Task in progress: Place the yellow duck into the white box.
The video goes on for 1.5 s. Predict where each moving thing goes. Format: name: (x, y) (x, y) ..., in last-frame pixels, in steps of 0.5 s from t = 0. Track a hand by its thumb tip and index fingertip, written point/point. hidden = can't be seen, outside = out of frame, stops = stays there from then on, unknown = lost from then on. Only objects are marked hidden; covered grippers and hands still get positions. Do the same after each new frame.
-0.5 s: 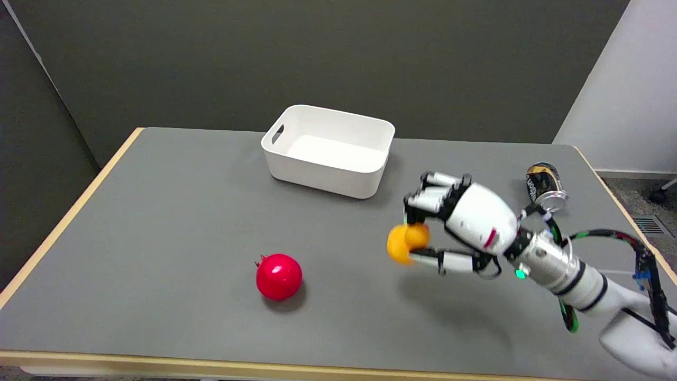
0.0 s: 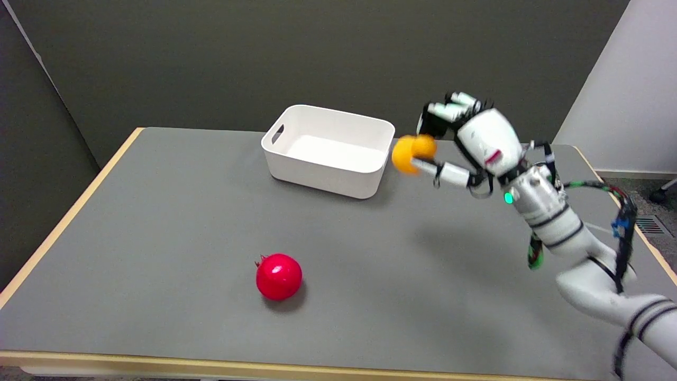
yellow duck: (413, 153) (387, 111) (367, 116) (359, 148)
white five-fingered robot hand: (413, 161)/(422, 139) (384, 113)/(397, 97) (365, 105)/(370, 84) (357, 122)/(351, 92)

